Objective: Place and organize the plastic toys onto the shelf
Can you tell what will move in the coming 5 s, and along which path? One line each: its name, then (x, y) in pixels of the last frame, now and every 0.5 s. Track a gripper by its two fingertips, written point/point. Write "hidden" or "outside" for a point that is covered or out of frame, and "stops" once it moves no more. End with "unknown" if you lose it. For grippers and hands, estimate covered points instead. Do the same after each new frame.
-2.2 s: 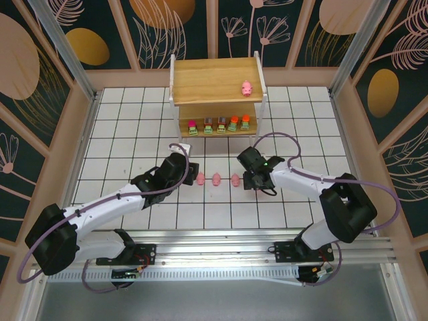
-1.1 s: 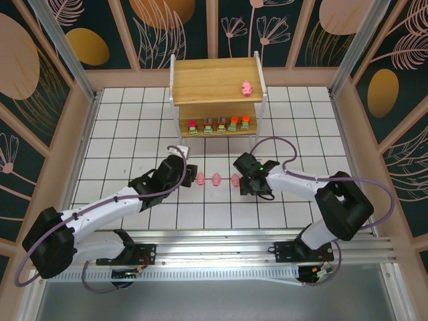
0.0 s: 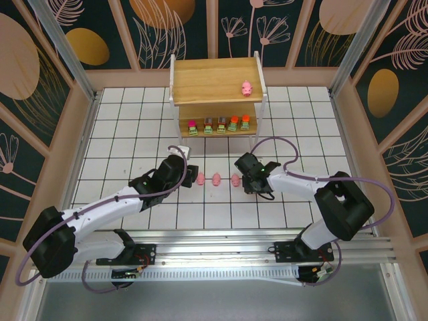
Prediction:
robot's right gripper: (251, 186)/(257, 186) (244, 163)/(250, 163) (236, 120)/(244, 120) (234, 85)/(242, 86) (229, 86)/(236, 86) (226, 92)/(234, 92) (227, 90)/(237, 90) (226, 87)/(239, 87) (224, 87)/(238, 87) (232, 112)/(246, 111) (236, 150)/(249, 150)

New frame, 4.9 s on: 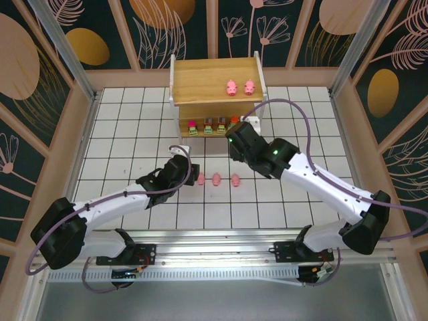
robot's left gripper: (182, 164)/(195, 165) (187, 167)/(199, 168) (187, 166)/(201, 168) (184, 167)/(202, 169) (181, 166)/(204, 169) (180, 167)/(202, 170) (177, 166)/(200, 169) (174, 165)/(198, 167) stops
robot's right gripper: (236, 145)/(249, 145) (233, 165)/(246, 165) (229, 174)/(245, 175) (227, 180)/(242, 180) (230, 181)/(242, 181) (231, 181)/(241, 182) (233, 181)/(241, 182) (232, 179)/(239, 179) (226, 166)/(233, 166) (225, 151)/(232, 151) (221, 116)/(229, 116)

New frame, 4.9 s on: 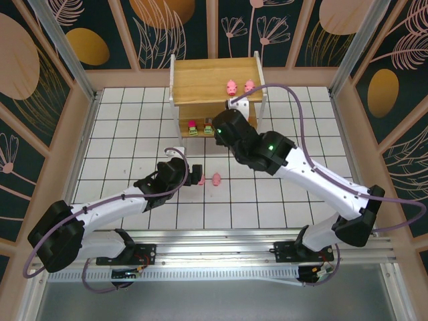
robot's left gripper: (172, 164)/(196, 166) (172, 163)/(196, 166) (173, 163)/(197, 165) (172, 165)/(196, 167) (172, 165)/(196, 168) (172, 165)/(196, 168) (172, 165)/(196, 168) (176, 164)/(200, 167) (181, 167)/(204, 168) (182, 173)/(204, 173) (188, 176)/(205, 176)
robot's right gripper: (222, 123)/(230, 123) (221, 96)/(230, 96) (213, 84)/(222, 84) (212, 90)/(221, 90) (213, 90)/(223, 90) (210, 89)/(223, 88) (207, 88)/(222, 87) (216, 103)/(234, 101) (227, 141)/(250, 139) (233, 166)/(252, 165) (237, 170)/(251, 170)

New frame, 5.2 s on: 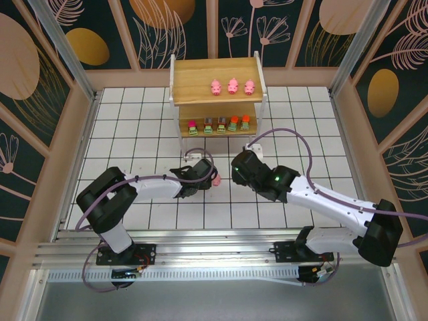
robot's left gripper: (188, 177)/(205, 177) (192, 180)/(205, 180) (196, 179)/(205, 179) (197, 178)/(203, 178) (196, 170)/(202, 170) (202, 134)/(209, 134) (210, 100)/(218, 101) (197, 88)/(206, 87) (196, 87)/(205, 86) (196, 90)/(207, 89) (196, 89)/(210, 88)

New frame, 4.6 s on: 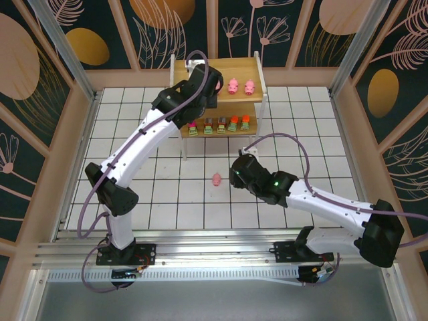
robot's left gripper: (196, 90)/(207, 90) (195, 88)/(209, 87) (187, 85)/(203, 83) (182, 108)/(199, 109) (176, 132)/(197, 135) (170, 148)/(195, 150) (163, 160)/(187, 159) (160, 165)/(184, 163) (163, 167)/(186, 165) (163, 168)/(186, 167) (163, 172)/(186, 171)
robot's right gripper: (233, 172)/(242, 171) (233, 172)/(241, 171) (228, 173)/(239, 172) (223, 175)/(238, 174) (218, 176)/(236, 175) (213, 180)/(231, 179) (210, 182)/(226, 180) (211, 182)/(223, 181) (212, 181)/(223, 181) stops

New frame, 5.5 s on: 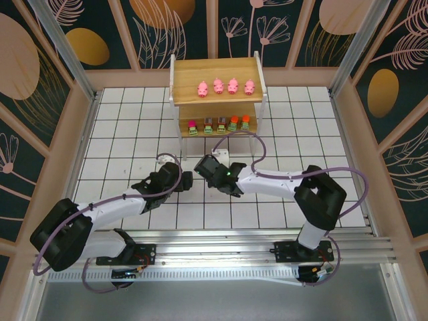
robot's left gripper: (164, 175)/(187, 174) (165, 176)/(187, 176) (165, 176)/(188, 176) (166, 177)/(189, 178) (166, 177)/(189, 178) (166, 177)/(189, 178) (166, 177)/(189, 178) (166, 177)/(189, 178) (166, 175)/(189, 176) (168, 167)/(192, 168) (160, 160)/(185, 160)
robot's right gripper: (217, 174)/(220, 174) (210, 158)/(212, 158) (205, 136)/(207, 136) (192, 109)/(194, 109) (188, 91)/(190, 91) (187, 93)/(189, 93) (184, 94)/(189, 93) (181, 93)/(190, 91) (180, 89)/(192, 86) (191, 85)/(203, 83) (226, 109)/(245, 107)

